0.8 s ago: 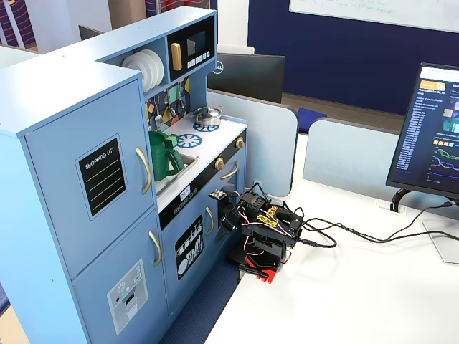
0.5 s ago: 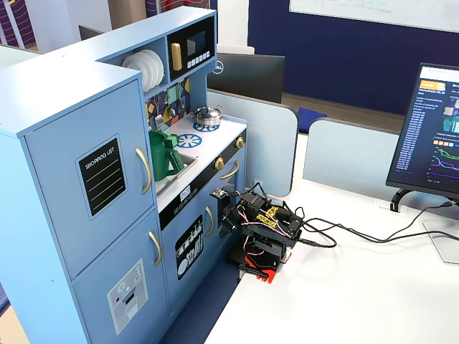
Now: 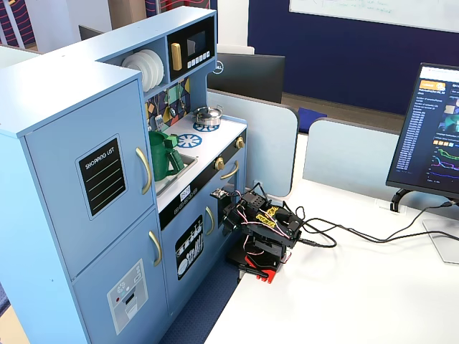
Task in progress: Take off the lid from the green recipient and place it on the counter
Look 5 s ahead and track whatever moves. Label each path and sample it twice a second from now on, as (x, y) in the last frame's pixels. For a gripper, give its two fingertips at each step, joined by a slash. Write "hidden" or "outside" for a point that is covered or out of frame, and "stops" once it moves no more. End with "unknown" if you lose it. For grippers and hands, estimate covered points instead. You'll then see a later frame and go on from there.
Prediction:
green lid: (159, 139) (159, 139) (159, 139) (159, 139) (159, 139) (159, 136) (160, 133) (171, 130) (190, 127) (198, 130) (198, 138)
black robot gripper: (223, 236)/(225, 233) (195, 188)/(204, 180) (176, 158)/(189, 146) (170, 154)/(182, 142) (165, 150)/(176, 138) (164, 146)/(174, 136) (165, 141)/(174, 133) (177, 137)/(186, 132) (197, 133)/(206, 130) (202, 135)/(214, 132) (198, 141)/(214, 135)

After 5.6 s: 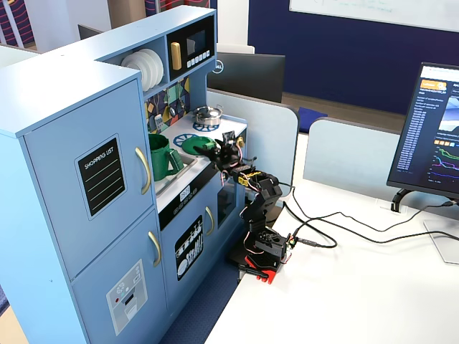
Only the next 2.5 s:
black robot gripper: (194, 148)/(214, 138) (197, 174)/(211, 166) (201, 200)/(208, 194) (206, 219)/(209, 215) (213, 228)/(215, 224) (219, 237)/(221, 234)

